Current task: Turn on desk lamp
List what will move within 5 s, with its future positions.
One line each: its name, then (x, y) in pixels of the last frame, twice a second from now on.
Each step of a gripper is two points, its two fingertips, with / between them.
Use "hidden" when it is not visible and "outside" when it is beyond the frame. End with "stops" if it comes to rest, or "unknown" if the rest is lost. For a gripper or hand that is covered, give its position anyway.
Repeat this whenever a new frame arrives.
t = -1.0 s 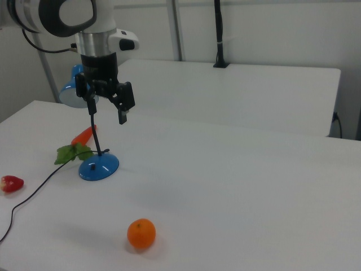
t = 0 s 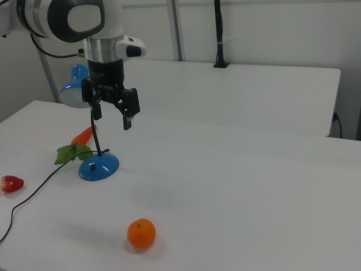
gripper: (127, 128)/(100, 120) (117, 135)/(106, 131) (90, 141)/(90, 141) (70, 145)/(70, 145) (77, 148)/(76, 148) (88, 160)/(88, 160) (93, 160)/(93, 160) (95, 161)/(95, 161) (95, 163)/(94, 163) stops

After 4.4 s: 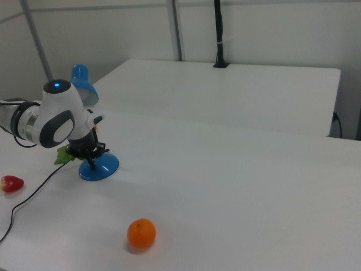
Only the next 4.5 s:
gripper: (93, 163)/(92, 163) (93, 164)/(93, 164) (93, 164)/(93, 164) (94, 164)/(93, 164) (92, 155)/(92, 155) (91, 150)/(91, 150) (87, 148)/(86, 148) (90, 140)/(87, 140) (101, 138)/(84, 137) (118, 132)/(93, 127)

